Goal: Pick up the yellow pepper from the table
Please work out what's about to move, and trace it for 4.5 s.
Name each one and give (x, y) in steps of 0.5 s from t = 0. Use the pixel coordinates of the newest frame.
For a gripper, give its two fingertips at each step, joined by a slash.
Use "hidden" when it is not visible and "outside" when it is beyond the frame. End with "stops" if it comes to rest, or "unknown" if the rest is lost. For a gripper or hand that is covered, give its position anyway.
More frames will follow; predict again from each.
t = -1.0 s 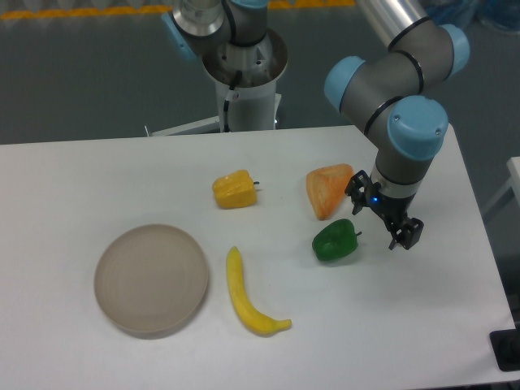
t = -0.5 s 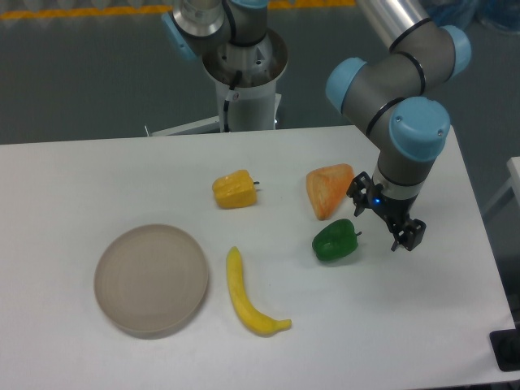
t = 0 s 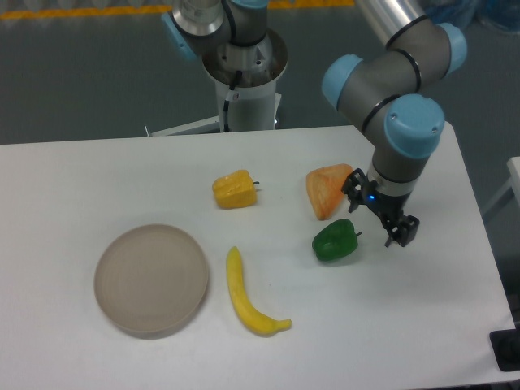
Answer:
yellow bell pepper: (235, 189) (235, 189) (235, 189) (235, 189) (235, 190) (237, 193) (279, 205) (339, 224) (359, 232) (373, 237)
gripper: (390, 242)/(356, 211) (336, 212)/(307, 181) (275, 192)/(254, 159) (259, 190)/(241, 157) (248, 196)/(230, 163) (239, 196)/(232, 183) (289, 206)/(279, 195) (348, 225)/(336, 213) (380, 234)/(368, 221) (382, 238)/(373, 229)

